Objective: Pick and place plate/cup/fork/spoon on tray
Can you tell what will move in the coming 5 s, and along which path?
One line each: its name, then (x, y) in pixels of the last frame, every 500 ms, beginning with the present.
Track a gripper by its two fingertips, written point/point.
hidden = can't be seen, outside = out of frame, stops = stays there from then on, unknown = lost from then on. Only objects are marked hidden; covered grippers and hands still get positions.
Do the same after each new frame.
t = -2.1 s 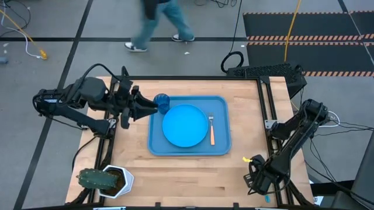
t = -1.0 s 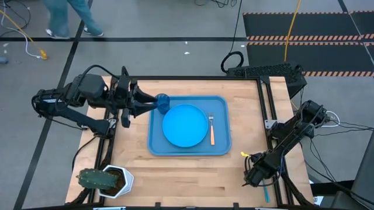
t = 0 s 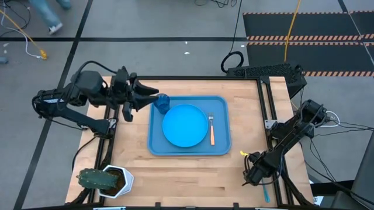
teal-handled spoon: (264, 184) (260, 181) (255, 179) (251, 176) (236, 159) (228, 148) (226, 140) (223, 135) (221, 131) (220, 129) (219, 129)
robot's left gripper: (159, 91)/(159, 97) (158, 93)/(157, 99) (149, 83)/(147, 90) (152, 91)/(152, 97) (153, 93)/(152, 100) (152, 93)/(152, 100) (149, 87)/(149, 95) (150, 88)/(148, 95) (151, 91)/(150, 98) (160, 91)/(159, 98) (160, 89)/(159, 95)
robot's right gripper: (260, 176)/(264, 175) (259, 176)/(262, 175) (258, 176)/(259, 176) (250, 170)/(250, 170) (235, 152)/(235, 152) (227, 140)/(227, 140) (225, 134)/(225, 134) (223, 135)/(223, 135) (222, 129)/(222, 129) (220, 122)/(220, 122) (218, 124)/(218, 124)

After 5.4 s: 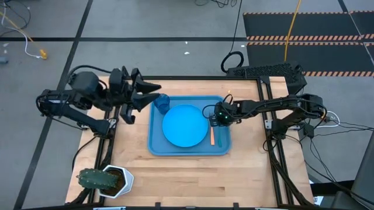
robot's left gripper: (162, 87)/(161, 95) (160, 85)/(159, 94) (161, 88)/(160, 96) (159, 88)/(158, 97) (158, 89)/(157, 98) (157, 97)/(154, 106) (158, 99)/(156, 108) (159, 100)/(157, 109) (159, 100)/(157, 109) (158, 100)/(156, 109) (158, 104)/(156, 113)

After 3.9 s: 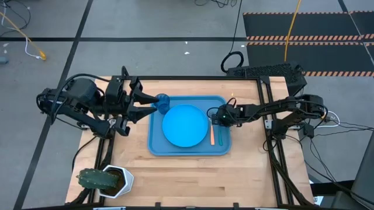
robot's left gripper: (159, 100)/(157, 109) (159, 100)/(157, 109) (157, 103)/(155, 111) (154, 113)/(155, 120) (129, 115)/(134, 118) (137, 128)/(142, 129) (138, 126)/(143, 128) (137, 128)/(142, 130) (133, 128)/(138, 130) (140, 129)/(144, 131) (140, 127)/(145, 129)
robot's right gripper: (219, 122)/(219, 122) (218, 122)/(219, 123) (217, 121)/(218, 121) (225, 120)/(227, 120) (234, 122)/(236, 122) (234, 129)/(236, 129) (234, 127)/(236, 127) (232, 129)/(234, 129) (233, 129)/(235, 129) (230, 130)/(232, 130) (230, 133)/(232, 133)

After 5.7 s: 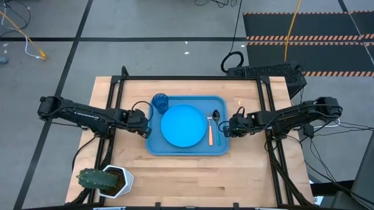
robot's left gripper: (141, 126)/(145, 129) (151, 111)/(153, 116) (142, 109)/(142, 110) (146, 117)/(146, 117) (147, 121)/(147, 121) (148, 125)/(148, 125) (147, 123)/(147, 123) stops
robot's right gripper: (229, 134)/(231, 134) (235, 134)/(236, 134) (237, 135)/(237, 135) (240, 126)/(240, 126) (237, 128)/(237, 128) (236, 131)/(236, 131) (233, 128)/(233, 128) stops

